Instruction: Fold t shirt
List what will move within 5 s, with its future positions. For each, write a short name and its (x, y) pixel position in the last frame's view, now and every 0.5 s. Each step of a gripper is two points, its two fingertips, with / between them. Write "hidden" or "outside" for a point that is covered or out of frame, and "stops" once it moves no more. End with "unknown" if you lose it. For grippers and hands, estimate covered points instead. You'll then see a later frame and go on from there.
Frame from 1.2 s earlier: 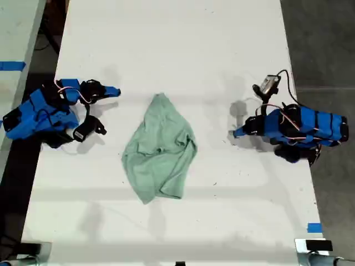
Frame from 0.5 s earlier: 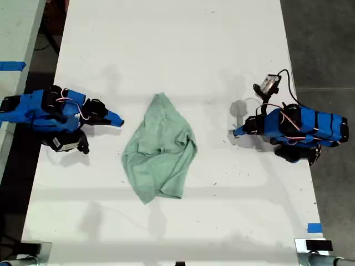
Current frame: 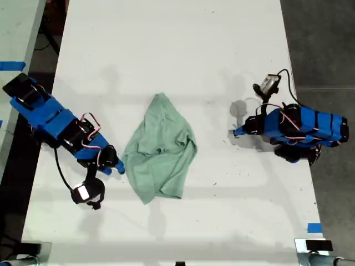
green t-shirt: (160, 152) (154, 156) (148, 160) (142, 164) (143, 161) (144, 159) stops
robot's left gripper: (114, 176)/(120, 176) (119, 183)/(132, 180) (125, 182)/(127, 182) (108, 179)/(108, 179) (108, 170)/(108, 170) (150, 168)/(150, 168) (157, 164)/(169, 167) (144, 132)/(151, 132) (124, 86)/(124, 86) (117, 88)/(117, 88) (118, 89)/(118, 89)

